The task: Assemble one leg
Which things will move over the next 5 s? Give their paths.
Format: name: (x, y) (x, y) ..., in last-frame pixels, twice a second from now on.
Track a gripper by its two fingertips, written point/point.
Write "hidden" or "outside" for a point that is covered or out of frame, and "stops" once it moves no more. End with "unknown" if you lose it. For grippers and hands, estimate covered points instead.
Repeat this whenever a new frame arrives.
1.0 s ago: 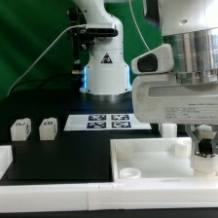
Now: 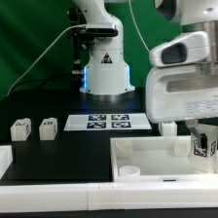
white table leg with tags: (204, 150) (204, 150) (204, 150) (204, 149) (202, 147) (202, 147) (206, 152) (207, 154) stops
gripper: (210, 148)/outside (203, 152)/outside (190, 144)/outside (195, 145)/outside (200, 142)/outside (193, 146)/(215, 145) (194, 143)/(210, 147) (200, 142)/(204, 149) (199, 140)/outside (192, 145)/outside (184, 149)/outside

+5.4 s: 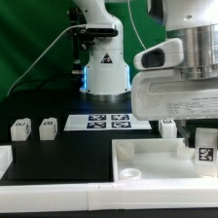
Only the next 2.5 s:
gripper: (195, 148)/outside (195, 146)/(213, 150) (201, 143)/(202, 151) (202, 143)/(200, 150) (216, 129)/outside outside

